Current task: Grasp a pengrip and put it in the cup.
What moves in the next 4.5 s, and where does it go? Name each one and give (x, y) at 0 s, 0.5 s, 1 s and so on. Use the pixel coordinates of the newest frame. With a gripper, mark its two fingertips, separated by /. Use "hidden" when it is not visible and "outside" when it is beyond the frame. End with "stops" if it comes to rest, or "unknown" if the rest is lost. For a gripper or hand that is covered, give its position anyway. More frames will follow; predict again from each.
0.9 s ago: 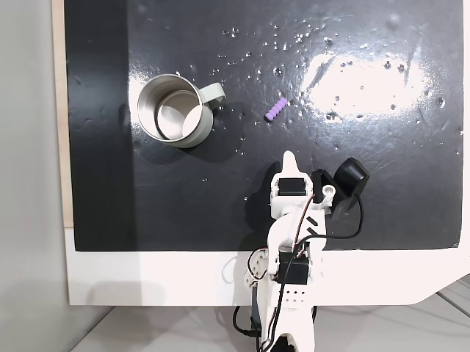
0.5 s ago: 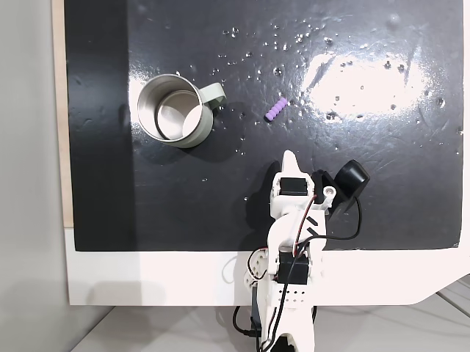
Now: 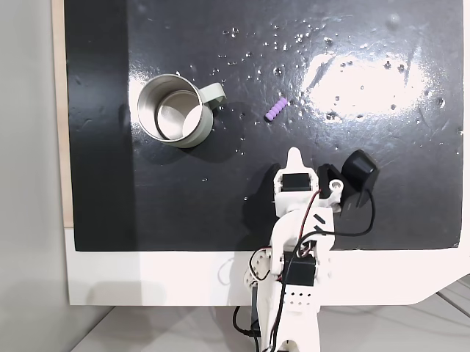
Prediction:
gripper: (299, 149)/(299, 149) (306, 115)/(305, 110) (309, 102)/(299, 85) (291, 107)/(278, 88) (281, 109)/(273, 98) (280, 108)/(279, 107) (268, 108)/(268, 107) (201, 109)/(200, 108) (181, 101)/(180, 100) (177, 104)/(162, 83)

